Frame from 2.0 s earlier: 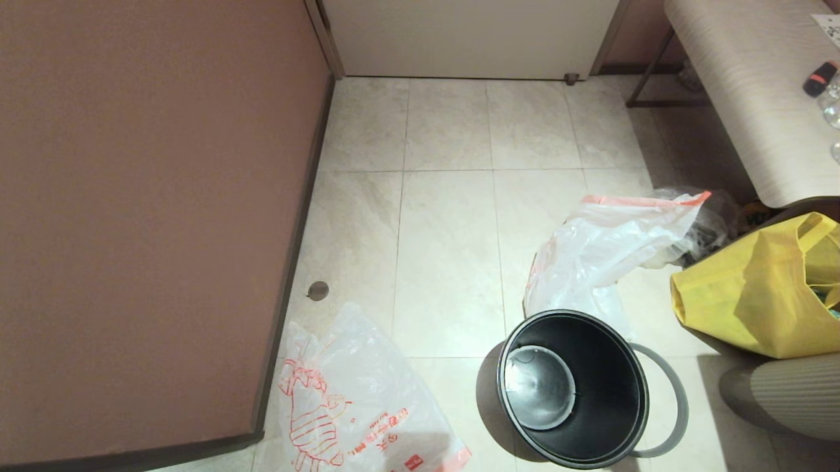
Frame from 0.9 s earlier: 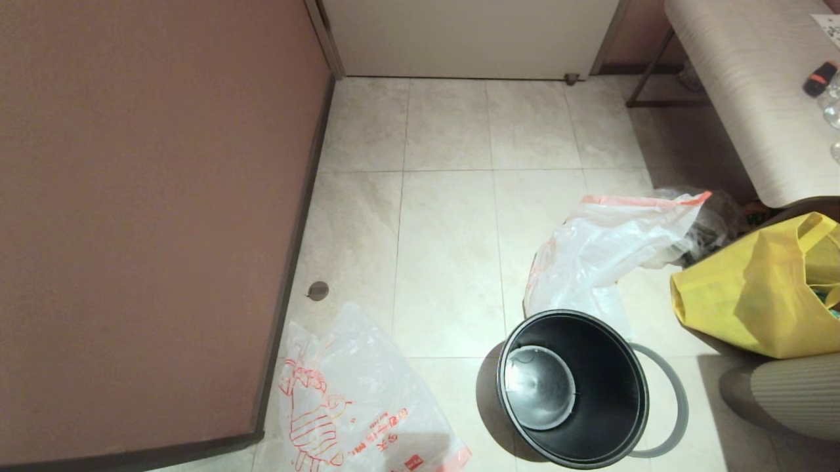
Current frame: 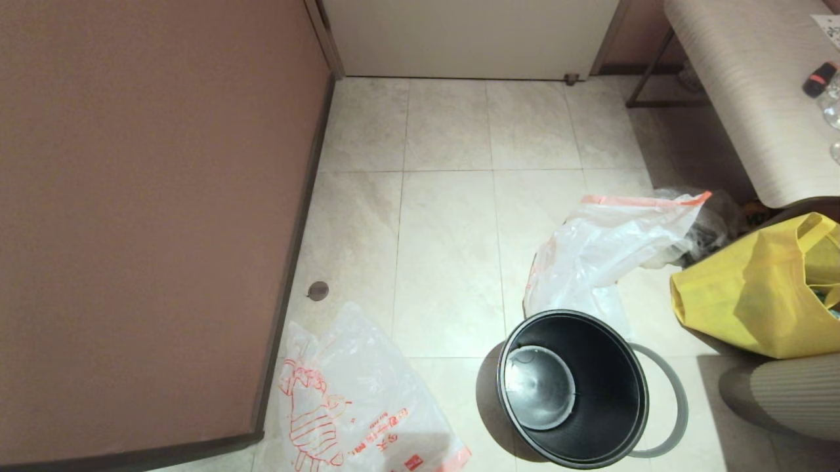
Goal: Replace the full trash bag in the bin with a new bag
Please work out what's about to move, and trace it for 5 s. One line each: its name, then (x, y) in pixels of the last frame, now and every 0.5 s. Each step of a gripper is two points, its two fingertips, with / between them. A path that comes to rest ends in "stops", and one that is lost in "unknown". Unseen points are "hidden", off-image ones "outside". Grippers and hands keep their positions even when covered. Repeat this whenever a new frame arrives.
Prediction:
black trash bin: (572, 388) (572, 388) (572, 388) (572, 388) (572, 388) (572, 388) (572, 388) (567, 397) (537, 390) (493, 368) (468, 359)
robot's left gripper: outside outside (28, 455)/(30, 455) (68, 392)/(70, 393) (98, 381)/(100, 381) (110, 366)/(111, 367) (112, 376)/(114, 376) (114, 385)/(116, 385) (119, 404)/(121, 404) (122, 423)/(124, 423) (120, 435)/(122, 436)
robot's right gripper: outside outside outside outside (751, 369)/(752, 368) (658, 361)/(689, 353) (627, 378)/(667, 366) (628, 392)/(632, 390) (594, 369)/(598, 367) (541, 326)/(545, 324) (509, 323)/(526, 314)

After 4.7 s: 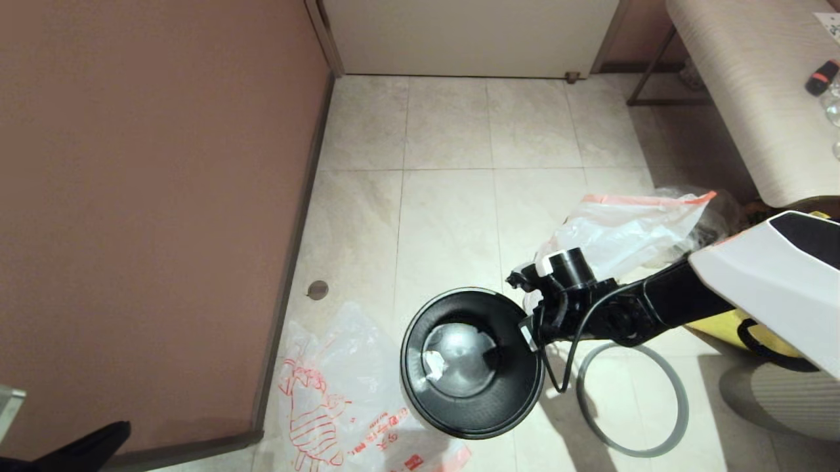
robot's left gripper: (121, 428)/(123, 428) (116, 434)/(118, 434) (108, 439)/(109, 439) (151, 434)/(152, 435) (198, 411)/(199, 411) (209, 420)/(210, 420) (215, 428)/(216, 428) (241, 466)/(242, 466) (296, 439)/(297, 440) (344, 388)/(344, 388) (350, 404)/(358, 406)
robot's right gripper: (523, 325)/(527, 323) (510, 321)/(537, 306) (593, 345)/(601, 341) (745, 367)/(747, 367) outside outside outside outside stops

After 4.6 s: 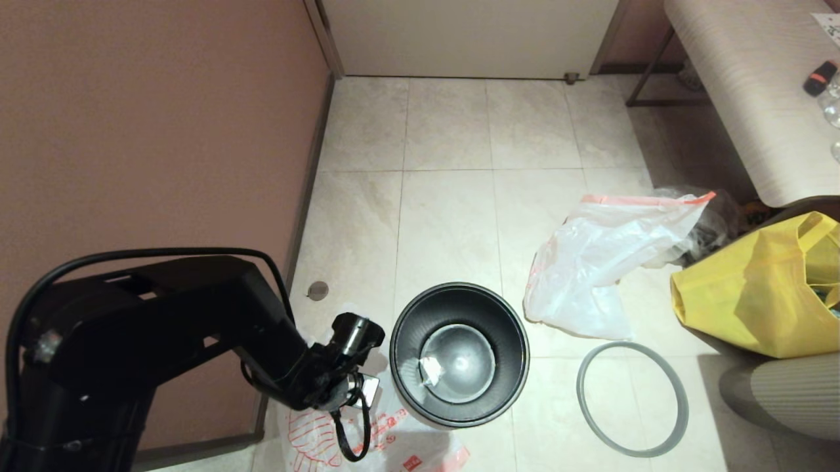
black trash bin: (461, 354) (471, 354) (480, 354) (490, 354) stops
white plastic bag with red print: (364, 403) (364, 403) (364, 403) (364, 403) (364, 403) (364, 403) (364, 402) (363, 402) (361, 408) (354, 414) (349, 416)
robot's left gripper: (349, 386)/(350, 386) (348, 403)/(364, 407) (345, 395)/(381, 394) (323, 403)/(371, 399) (314, 403)/(364, 389) (324, 366)/(369, 355) (346, 338)/(387, 328) (352, 335)/(393, 325) (341, 358)/(381, 354) (358, 362)/(358, 362) (351, 368)/(352, 368)

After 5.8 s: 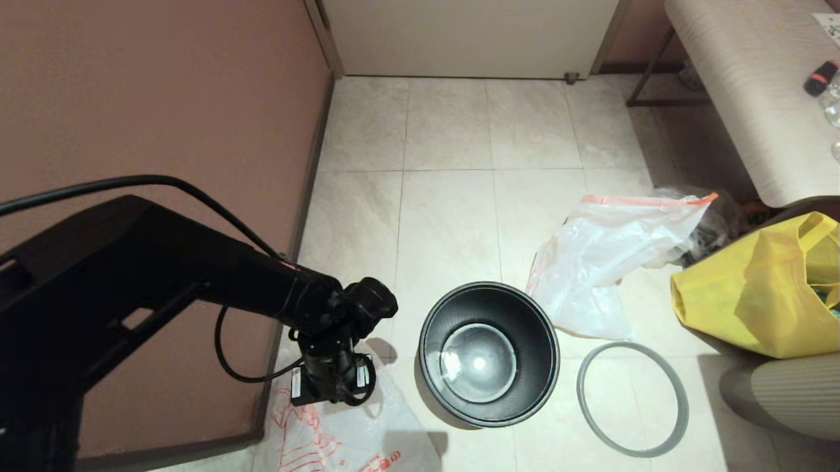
white plastic bag with red print: (344, 416) (346, 417) (346, 417) (346, 419) (342, 428) (341, 430) (339, 433) (337, 436) (356, 428) (374, 401) (382, 373)
robot's left gripper: (336, 396)/(337, 396) (348, 360)/(350, 360) (348, 344)/(375, 338) (335, 364)/(371, 360) (325, 386)/(351, 388) (335, 393)/(336, 393) (338, 410)/(339, 410) (336, 432)/(337, 432) (335, 421)/(336, 421) (356, 371)/(358, 371) (356, 368)/(358, 368)

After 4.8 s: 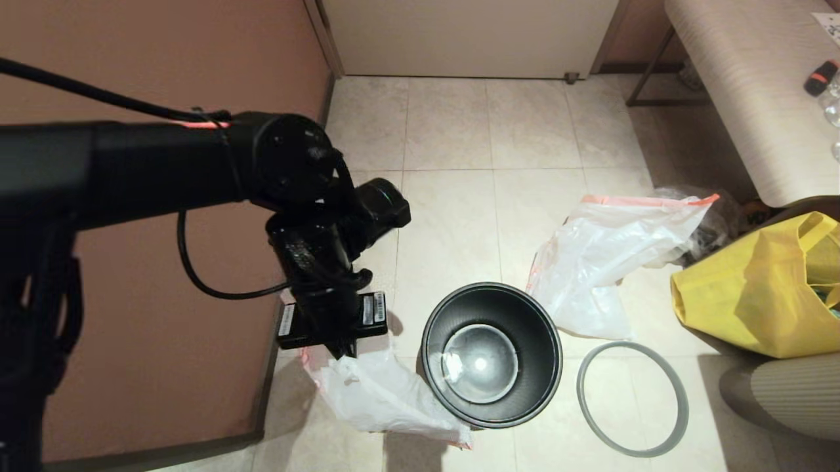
white plastic bag with red print: (377, 375) (389, 371) (434, 372) (451, 361) (458, 364) (461, 363) (461, 362) (461, 362) (459, 362) (456, 362) (450, 363)
robot's left gripper: (347, 361)/(348, 360) (403, 352)/(405, 352) (490, 320)/(491, 320) (476, 328)/(477, 329) (470, 338)/(471, 338) (493, 337)/(494, 337) (492, 338)/(493, 339) (482, 335)/(502, 345) (483, 333)/(523, 345) (451, 297)/(500, 307) (434, 254)/(494, 263)

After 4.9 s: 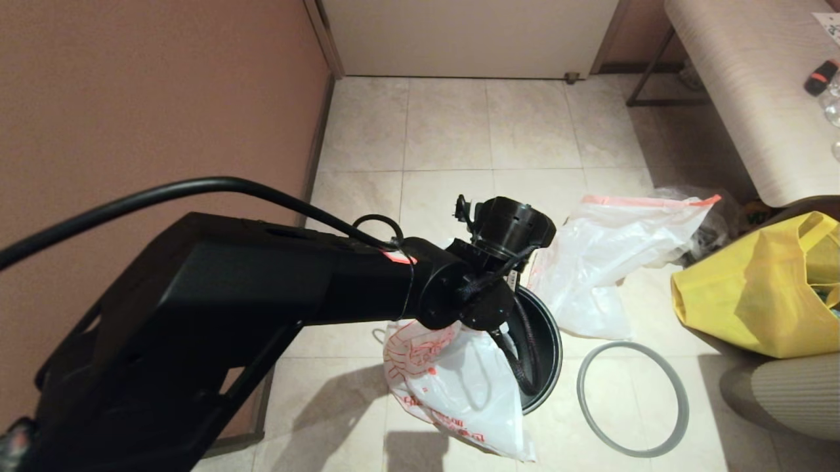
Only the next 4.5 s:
black trash bin: (492, 349) (492, 349) (492, 349) (492, 349) (492, 349) (481, 352) (472, 361) (477, 361) (492, 359) (496, 359)
white plastic bag with red print: (451, 363) (448, 362) (448, 363) (454, 367) (458, 373) (453, 375) (446, 377) (448, 377) (459, 377) (461, 378)
robot's left gripper: (440, 262)/(499, 273) (416, 250)/(463, 253) (446, 251)/(447, 251) (475, 280)/(476, 281) (496, 321)/(497, 321) (461, 341)/(462, 341) (452, 342)/(453, 343) (458, 335)/(459, 336) (475, 317)/(498, 333) (465, 321)/(505, 342)

